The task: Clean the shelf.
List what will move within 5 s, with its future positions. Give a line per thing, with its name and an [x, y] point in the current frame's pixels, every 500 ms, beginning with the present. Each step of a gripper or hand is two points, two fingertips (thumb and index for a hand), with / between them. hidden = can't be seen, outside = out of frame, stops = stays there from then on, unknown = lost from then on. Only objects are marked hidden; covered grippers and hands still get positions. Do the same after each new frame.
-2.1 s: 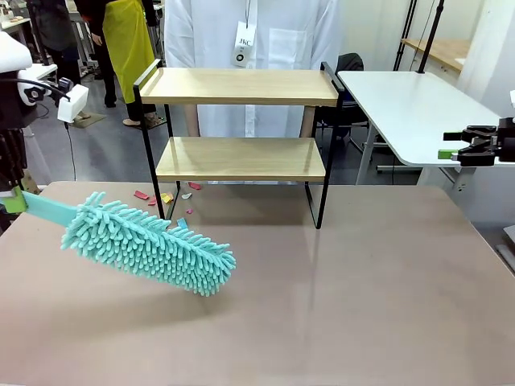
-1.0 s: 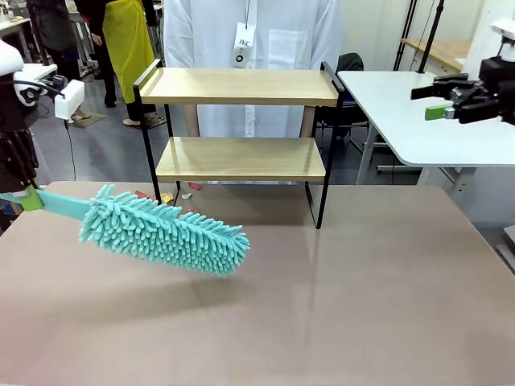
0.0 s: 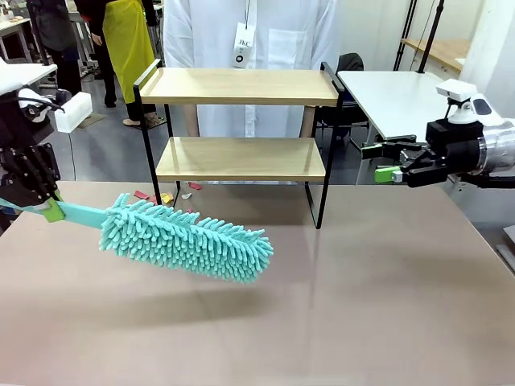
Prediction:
turquoise microfiber duster: [150, 232] [177, 224] [205, 216] [222, 208] [225, 206] [223, 206] stops
robot's left gripper: [58, 219]/[61, 215] [78, 220]/[81, 216] [114, 222]/[116, 217] [136, 215]/[137, 211] stops
robot's right gripper: [361, 156]/[374, 174] [360, 158]/[369, 175] [358, 142]/[367, 155] [351, 143]/[360, 156] [347, 145]/[357, 158] [324, 171]/[332, 183] [307, 189]/[316, 203] [290, 195]/[299, 210] [278, 201]/[281, 206] stops

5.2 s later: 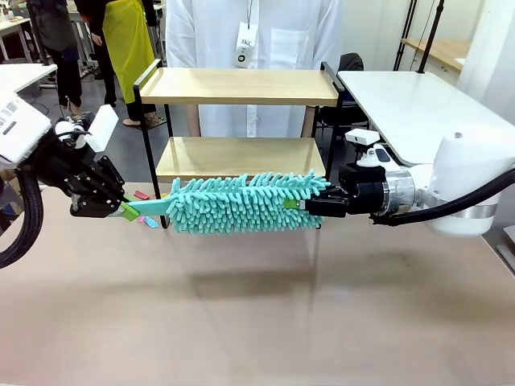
turquoise microfiber duster: [220, 204] [219, 208] [218, 208] [220, 201] [251, 162] [323, 92] [394, 23] [458, 34] [447, 62] [436, 92] [436, 131]
robot's left gripper: [131, 223]/[138, 203] [120, 205]/[129, 184] [35, 163]/[49, 133] outside/[12, 139] [3, 172]/[18, 141] stops
robot's right gripper: [279, 200]/[281, 203] [279, 201]/[281, 204] [279, 202]/[281, 204] [279, 202]/[281, 204] [295, 153]/[297, 155] [350, 70]/[352, 71] [444, 36]/[443, 35] [509, 49]/[505, 49] [466, 76]/[461, 77] [458, 99]/[453, 99] [458, 138]/[452, 138]

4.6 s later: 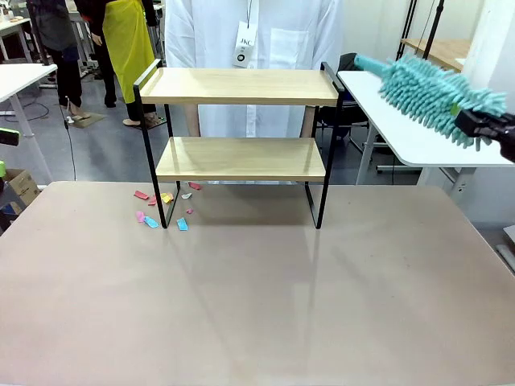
turquoise microfiber duster: [435, 98] [441, 132] [459, 138] [459, 138] [459, 138] [459, 138] [460, 138] [460, 138] [457, 138] stops
hand on the right: outside outside outside outside outside [393, 149]/[400, 155] [409, 129]/[406, 141] [425, 109]/[411, 128] [423, 108]/[410, 127] stops
robot's right gripper: [456, 107]/[451, 107] [466, 142]/[460, 142] [478, 144]/[473, 144] [479, 144]/[473, 144] [479, 144]/[473, 144] [479, 144]/[473, 144] [479, 145]/[473, 144] [494, 147]/[465, 145] [494, 146]/[464, 144] outside/[511, 77] outside

